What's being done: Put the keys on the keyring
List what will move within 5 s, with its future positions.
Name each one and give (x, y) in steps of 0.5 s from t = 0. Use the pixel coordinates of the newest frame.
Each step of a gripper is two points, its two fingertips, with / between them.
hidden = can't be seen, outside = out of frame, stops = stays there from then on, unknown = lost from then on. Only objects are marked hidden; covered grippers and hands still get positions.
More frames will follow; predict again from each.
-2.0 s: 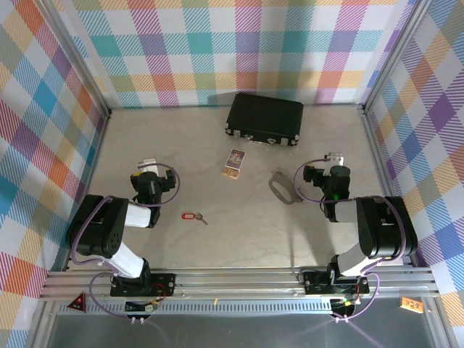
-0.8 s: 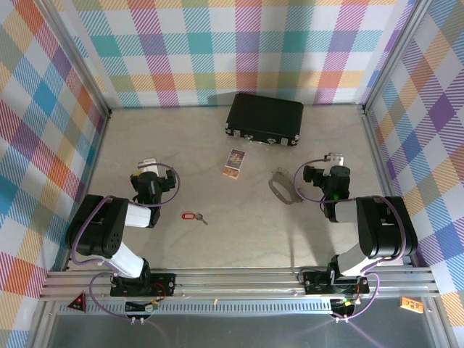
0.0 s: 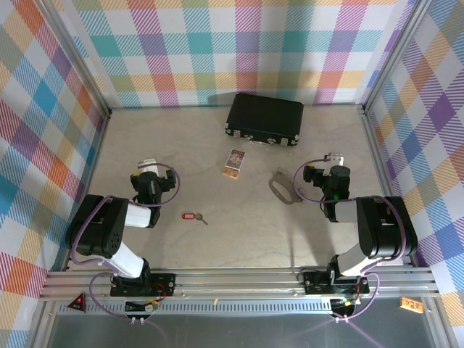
robot's left gripper: (141, 173)/(166, 169) (141, 173)/(166, 169) (139, 165)/(165, 160) (164, 179)/(186, 172) (183, 199)/(203, 197) (206, 204)/(223, 206) (208, 204)/(223, 205) (211, 201)/(225, 203) (215, 197)/(228, 201) stops
robot's right gripper: (311, 165)/(335, 167) (311, 165)/(335, 167) (321, 149)/(347, 155) (309, 162)/(333, 169) (279, 185)/(304, 186) (273, 187)/(297, 184) (265, 173)/(279, 168) (266, 174)/(276, 170) (267, 172)/(275, 169) (268, 173)/(275, 170) (269, 175)/(275, 172)

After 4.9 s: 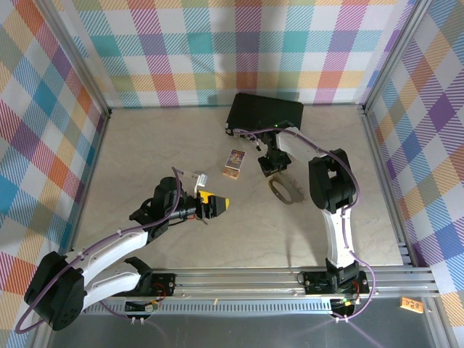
metal key holder with rings: (285, 187) (285, 187) (285, 187) (285, 187) (285, 187) (285, 187) (283, 187) (280, 188) (268, 186) (254, 190) (237, 195)
robot's left gripper: (215, 196)/(228, 201) (215, 194)/(228, 199) (215, 195)/(228, 200) (215, 195)/(227, 200) (213, 194)/(226, 200) (213, 194)/(226, 200) (209, 194)/(223, 199) (209, 192)/(223, 197) (212, 190)/(224, 196) (215, 187)/(224, 194) (219, 186)/(221, 192)
robot's right gripper: (270, 175)/(276, 173) (270, 172)/(276, 170) (271, 175)/(276, 172) (272, 173)/(276, 171) (273, 173)/(275, 171) (274, 172)/(275, 171) (271, 174)/(271, 173) (266, 171)/(266, 171) (255, 175)/(255, 175) (244, 179)/(244, 179) (243, 180)/(243, 180)

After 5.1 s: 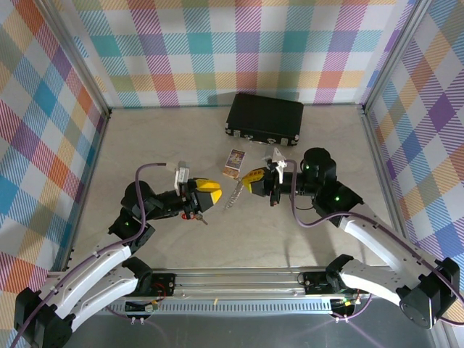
metal key holder with rings: (233, 196) (234, 198) (238, 200) (244, 201) (242, 201) (236, 201) (238, 211) (242, 217) (243, 220) (242, 219) (240, 211)
robot's left gripper: (220, 186)/(221, 191) (227, 184)/(227, 190) (233, 182)/(233, 188) (237, 179)/(238, 184) (238, 182)/(238, 182) (238, 185)/(238, 185) (240, 195)/(240, 196) (241, 203)/(241, 204) (242, 204)/(242, 205) (241, 203)/(242, 206) (239, 184)/(240, 192)
robot's right gripper: (243, 181)/(243, 181) (242, 183)/(242, 183) (242, 182)/(242, 182) (241, 182)/(241, 182) (242, 182)/(242, 182) (246, 191)/(249, 178) (247, 194)/(251, 184) (245, 204)/(247, 195) (243, 205)/(244, 201) (244, 202)/(244, 202) (244, 196)/(244, 195)

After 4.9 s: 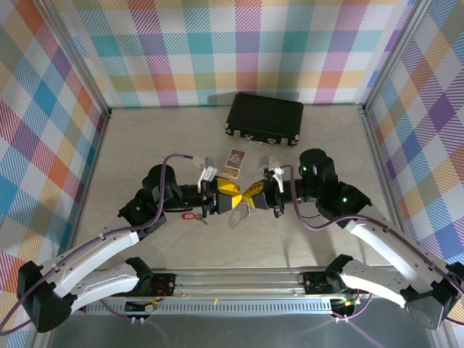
metal key holder with rings: (239, 212) (243, 205) (242, 202) (242, 202) (243, 206) (239, 211) (240, 216) (238, 217) (243, 219) stops
robot's left gripper: (240, 189)/(242, 197) (236, 181)/(237, 188) (237, 182)/(238, 189) (240, 182)/(240, 186) (241, 183)/(241, 183) (241, 190)/(241, 190) (241, 197)/(241, 197) (241, 202)/(241, 202) (242, 205)/(242, 205) (242, 206)/(242, 206) (244, 201)/(244, 204)
robot's right gripper: (244, 197)/(244, 197) (244, 189)/(244, 189) (245, 185)/(245, 184) (245, 184)/(245, 183) (244, 183)/(244, 183) (251, 194)/(254, 178) (248, 207)/(251, 192) (247, 210)/(248, 198) (245, 211)/(245, 202) (244, 207)/(244, 207) (245, 204)/(245, 204)

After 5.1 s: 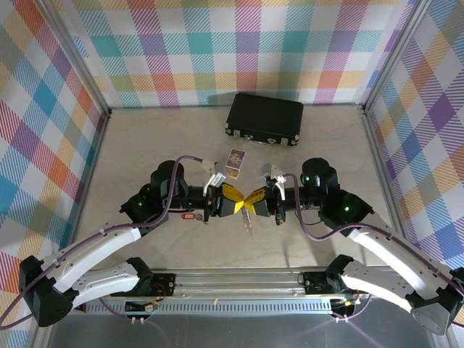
metal key holder with rings: (247, 219) (241, 217) (239, 212) (245, 211) (245, 211) (243, 211) (242, 209) (243, 208) (248, 207) (248, 210) (247, 213)
robot's left gripper: (243, 198)/(245, 203) (235, 187)/(238, 197) (235, 189)/(238, 198) (241, 187)/(242, 192) (243, 187)/(243, 190) (243, 188)/(244, 191) (244, 188)/(244, 191) (245, 187)/(245, 194) (245, 189)/(245, 192) (246, 190)/(246, 191) (243, 196)/(243, 197)
robot's right gripper: (245, 204)/(245, 204) (244, 199)/(244, 199) (244, 195)/(244, 194) (245, 192)/(245, 192) (246, 191)/(246, 191) (247, 191)/(247, 191) (247, 191)/(247, 190) (248, 189)/(248, 188) (248, 188)/(248, 188) (248, 190)/(248, 188) (254, 194)/(259, 179)

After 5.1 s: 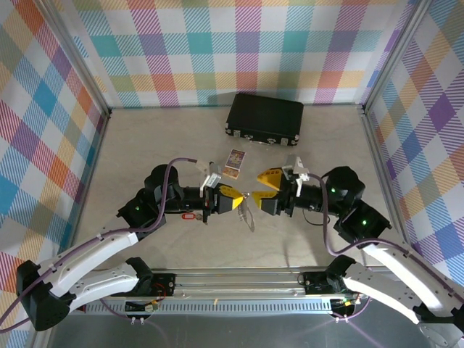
metal key holder with rings: (246, 213) (240, 218) (239, 221) (239, 222) (239, 221) (238, 219) (237, 216) (240, 215) stops
robot's left gripper: (242, 198)/(242, 198) (238, 206)/(239, 206) (238, 206)/(239, 206) (238, 207)/(238, 208) (238, 207)/(238, 208) (238, 199)/(239, 204) (238, 196)/(239, 200) (240, 195)/(240, 197) (240, 194)/(240, 196) (240, 194)/(240, 195) (238, 188)/(238, 189)
robot's right gripper: (252, 194)/(257, 179) (246, 210)/(249, 197) (244, 210)/(246, 201) (243, 210)/(243, 204) (242, 207)/(242, 207) (243, 205)/(243, 205) (242, 199)/(242, 199) (242, 199)/(242, 198) (242, 198)/(242, 198) (241, 197)/(241, 197) (238, 206)/(240, 189)

